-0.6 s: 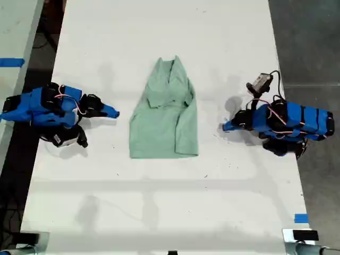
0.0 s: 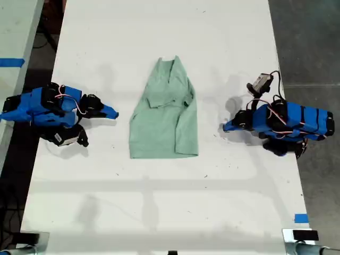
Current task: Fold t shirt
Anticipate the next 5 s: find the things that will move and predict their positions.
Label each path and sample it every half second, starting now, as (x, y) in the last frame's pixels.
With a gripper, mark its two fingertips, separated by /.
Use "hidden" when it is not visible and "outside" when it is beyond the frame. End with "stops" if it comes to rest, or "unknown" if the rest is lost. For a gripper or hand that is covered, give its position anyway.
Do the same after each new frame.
robot's left gripper: (119, 116)/(119, 116) (124, 126)/(123, 126) (133, 132)/(123, 132) (135, 127)/(135, 127) (160, 127)/(160, 127) (173, 126)/(163, 126) (149, 101)/(149, 101) (122, 117)/(122, 117) (120, 118)/(120, 118) stops

